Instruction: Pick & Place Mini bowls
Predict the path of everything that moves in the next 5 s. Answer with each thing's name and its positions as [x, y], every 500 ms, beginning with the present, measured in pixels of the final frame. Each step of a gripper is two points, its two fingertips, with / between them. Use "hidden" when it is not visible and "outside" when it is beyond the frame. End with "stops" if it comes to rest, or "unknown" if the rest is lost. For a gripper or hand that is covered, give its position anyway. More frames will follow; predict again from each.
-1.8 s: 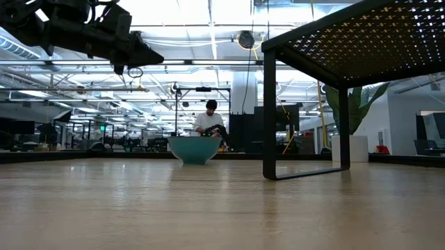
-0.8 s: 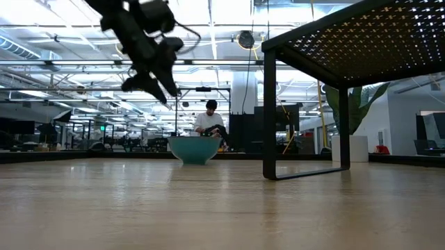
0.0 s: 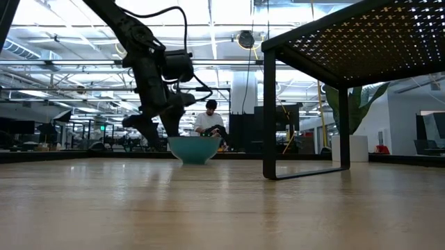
teal patterned bowl: [194, 149] [194, 149] [193, 149] [196, 139] [222, 63] [243, 21] [256, 3] [260, 0] [264, 2] [270, 6] hidden
robot's left gripper: [161, 150]/[175, 145] [169, 147]/[179, 144] [171, 146]/[176, 145] [182, 137]/[183, 137] [206, 58]/[207, 58] outside outside outside outside outside outside
robot's right gripper: outside outside outside outside outside outside outside outside [277, 2]/[281, 6] [281, 11]/[282, 11] outside

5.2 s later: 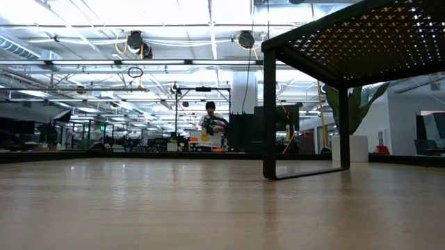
robot's left gripper: outside [204, 8]/[204, 6] [162, 15]/[160, 10] [153, 21]/[151, 16] [153, 21]/[150, 16] [153, 22]/[151, 17] [153, 22]/[151, 17] [153, 22]/[151, 17] [153, 22]/[151, 17] [145, 26]/[141, 20] [123, 50]/[119, 45]

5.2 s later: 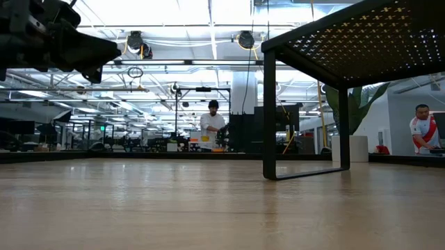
yellow bowl: [365, 29] [346, 17] [259, 105] [221, 142] [216, 145] [210, 149] [211, 124] [214, 92] [216, 73] hidden [318, 4]
robot's left gripper: [121, 50]/[116, 45] [121, 43]/[116, 37] [117, 47]/[112, 38] [123, 48]/[120, 40] [136, 73]/[138, 66] [172, 108]/[182, 102] [185, 151]/[205, 142] [194, 146]/[197, 145] [217, 30]/[218, 29] outside [293, 19]/[294, 18]
robot's right gripper: outside [405, 37]/[398, 40] outside outside/[403, 4] [410, 6]/[402, 11] [409, 7]/[401, 11] [409, 14]/[402, 17] [409, 15]/[401, 18] [408, 15]/[401, 18] [396, 14]/[390, 17] [393, 15]/[387, 18]

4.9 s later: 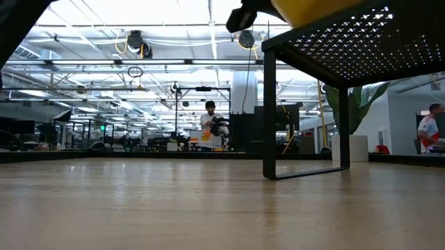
yellow bowl: [316, 3] [323, 8] [336, 6] [344, 5] stops
robot's left gripper: [292, 20]/[293, 19] [303, 43]/[305, 42] [312, 42]/[322, 31] outside outside outside [95, 20]/[84, 10] [95, 25]/[82, 16] [96, 37]/[84, 29] stops
robot's right gripper: [393, 15]/[387, 18] [393, 15]/[387, 18] [393, 17]/[387, 20] [393, 15]/[387, 18] outside outside outside [421, 3]/[412, 8] [410, 28]/[402, 32] stops

